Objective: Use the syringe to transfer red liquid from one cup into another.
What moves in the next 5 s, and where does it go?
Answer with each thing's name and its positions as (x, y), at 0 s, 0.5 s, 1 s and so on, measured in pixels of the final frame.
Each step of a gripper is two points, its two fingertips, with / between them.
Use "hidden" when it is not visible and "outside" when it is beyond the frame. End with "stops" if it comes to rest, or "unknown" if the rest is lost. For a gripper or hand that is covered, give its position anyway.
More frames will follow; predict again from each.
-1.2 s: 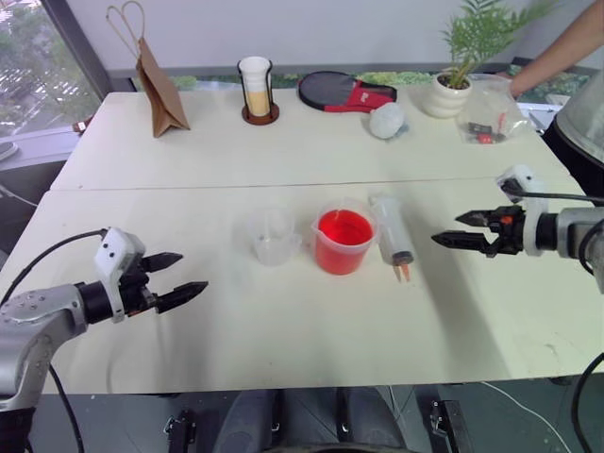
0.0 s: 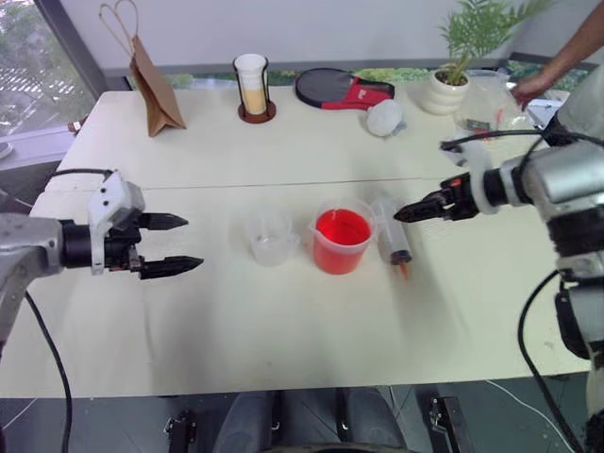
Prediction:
clear syringe with orange tip: (392, 232) (393, 233) (394, 233) (414, 123) (359, 113) (342, 162) (338, 180) (343, 177) (345, 170) (336, 165) (335, 136)
left gripper: (204, 260)/(189, 222) (213, 260)/(198, 222) (220, 265)/(204, 227) (230, 212)/(214, 176) (264, 163)/(250, 119) (310, 127)/(296, 78) (333, 128)/(319, 82) (343, 121)/(336, 95) (338, 115)/(335, 103) (315, 117)/(310, 101) (274, 125)/(267, 108)
right gripper: (393, 217)/(400, 211) (381, 223)/(388, 215) (379, 232)/(385, 219) (398, 128)/(413, 121) (341, 127)/(365, 113) (326, 175)/(348, 158) (323, 190)/(344, 173) (329, 187)/(349, 171) (330, 183)/(351, 167) (322, 183)/(343, 168) (320, 154)/(343, 138)

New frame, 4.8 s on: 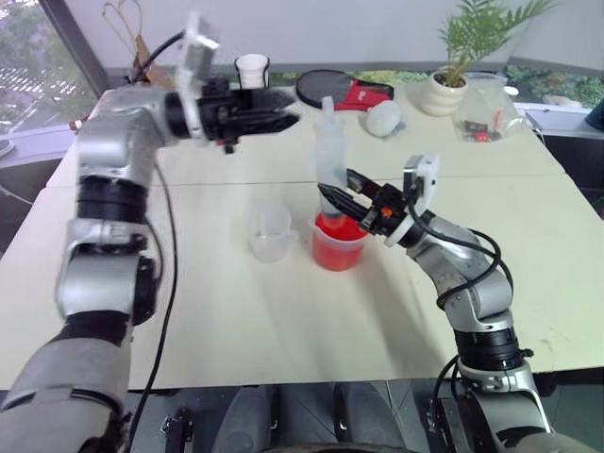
clear syringe with orange tip: (330, 161) (343, 98) (277, 121) (260, 141) (259, 152) (257, 158) (257, 170) (256, 171) (319, 182) (382, 192) (435, 204)
left gripper: (301, 118)/(295, 99) (233, 134)/(225, 121) (214, 130)/(204, 117) (237, 101)/(230, 82) (252, 90)/(248, 73) (255, 91)/(251, 84) (255, 112)/(251, 106) (253, 120)/(243, 91) (264, 165)/(254, 130) (276, 211)/(265, 170) (284, 245)/(273, 202)
right gripper: (317, 184)/(338, 168) (325, 109)/(350, 94) (262, 137)/(285, 121) (246, 160)/(267, 143) (246, 170)/(267, 153) (243, 174)/(264, 156) (243, 179)/(262, 161) (242, 180)/(261, 162) (305, 185)/(321, 172) (368, 190)/(381, 181) (421, 197)/(430, 193)

